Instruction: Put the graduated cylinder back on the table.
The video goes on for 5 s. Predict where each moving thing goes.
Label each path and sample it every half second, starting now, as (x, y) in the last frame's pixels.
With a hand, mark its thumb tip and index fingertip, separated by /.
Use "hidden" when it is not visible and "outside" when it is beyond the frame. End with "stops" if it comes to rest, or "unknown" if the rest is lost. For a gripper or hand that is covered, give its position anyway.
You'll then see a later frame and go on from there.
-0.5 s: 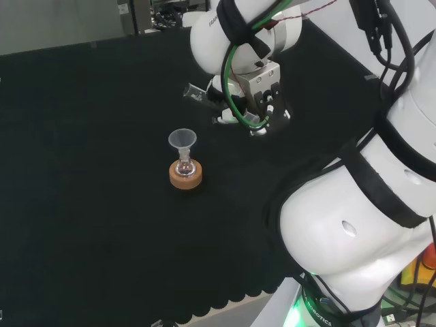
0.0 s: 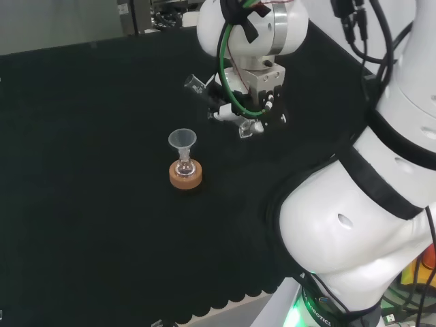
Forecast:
clear glass graduated cylinder: (220, 106) (217, 100) (214, 95) (207, 92) (204, 94) (203, 96) stops
robot hand: (211, 115)/(207, 95) (208, 109)/(206, 90) (205, 102)/(204, 86) (198, 97)/(199, 83) (195, 100)/(196, 85) (194, 103)/(196, 88) (193, 105)/(195, 90) (194, 107)/(195, 93) (194, 108)/(191, 97) (196, 106)/(191, 93) (195, 103)/(191, 85)

